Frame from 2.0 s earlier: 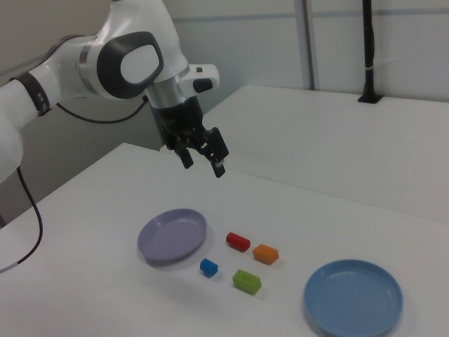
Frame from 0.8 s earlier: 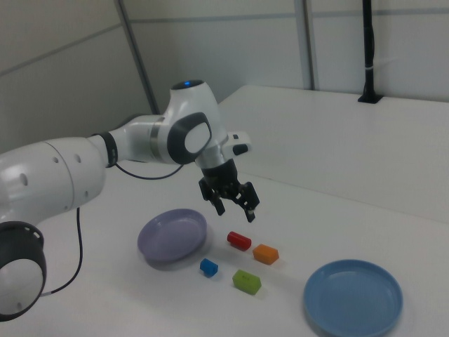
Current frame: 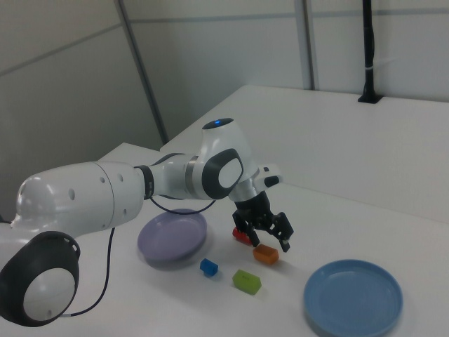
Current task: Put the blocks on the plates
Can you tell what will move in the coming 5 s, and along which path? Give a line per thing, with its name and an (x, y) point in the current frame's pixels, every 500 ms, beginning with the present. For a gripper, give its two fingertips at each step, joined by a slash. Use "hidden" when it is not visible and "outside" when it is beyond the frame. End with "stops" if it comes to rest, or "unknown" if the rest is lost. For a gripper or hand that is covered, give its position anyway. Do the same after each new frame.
orange block: (266, 254) (266, 254) (265, 254) (267, 252) (277, 248) (287, 243) (300, 243) (320, 257) (340, 272) (344, 275) (344, 275)
gripper: (286, 249)/(258, 245) (286, 252)/(258, 247) (283, 250)/(255, 245) (283, 249)/(255, 245) (281, 258)/(256, 254) (278, 253)/(261, 251) (317, 256)/(299, 251) (353, 283)/(334, 277) (344, 260)/(309, 253) (265, 250)/(231, 245) (250, 277)/(217, 273)

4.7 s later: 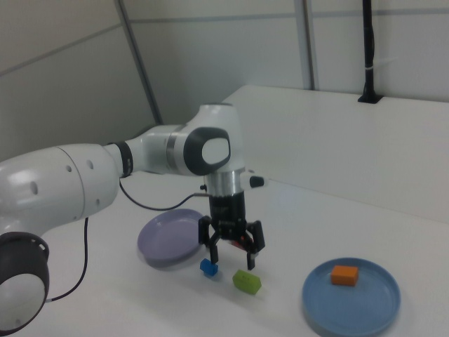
green block: (247, 282) (247, 282) (259, 274) (275, 264) (290, 253) (305, 261) (320, 273) (335, 285) stops
gripper: (252, 266)/(218, 261) (257, 278)/(224, 273) (262, 284)/(230, 280) (261, 281)/(239, 278) (293, 254)/(270, 249) (342, 276)/(318, 269) (344, 260)/(311, 251) (291, 231)/(263, 224) (250, 230)/(225, 222) (249, 239)/(223, 232) (246, 244)/(223, 239)

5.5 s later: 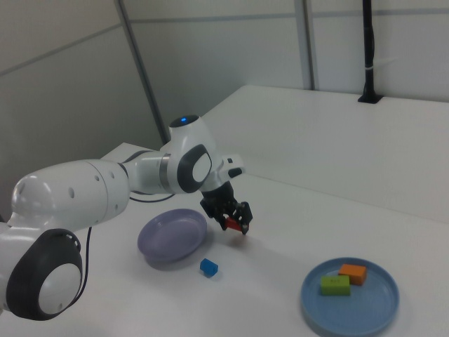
red cylinder block: (236, 225) (202, 230) (169, 234) (166, 231) (163, 228) stops
small blue block: (209, 267) (209, 267) (209, 267) (209, 267) (209, 267) (208, 261) (206, 245) (204, 229) (192, 230) (181, 231) (174, 232)
gripper: (246, 234)/(228, 230) (212, 217)/(194, 214) (205, 220)/(180, 216) (213, 227)/(186, 225) (220, 252)/(192, 250) (226, 267)/(198, 265) (222, 272)/(210, 271) (213, 235)/(202, 234) (203, 226)/(184, 226) (208, 214)/(181, 214) (243, 196)/(216, 195)

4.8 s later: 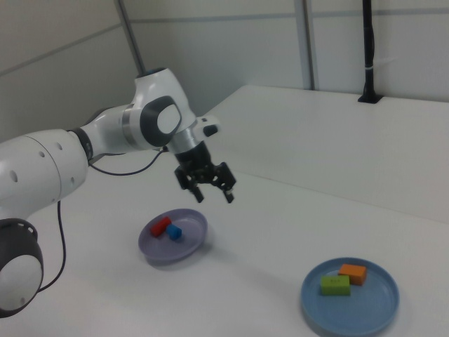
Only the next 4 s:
gripper: (228, 202)/(201, 202) (230, 191)/(202, 189) (209, 183)/(180, 178) (199, 187)/(170, 182) (196, 184)/(167, 179) (194, 181)/(165, 175) stops

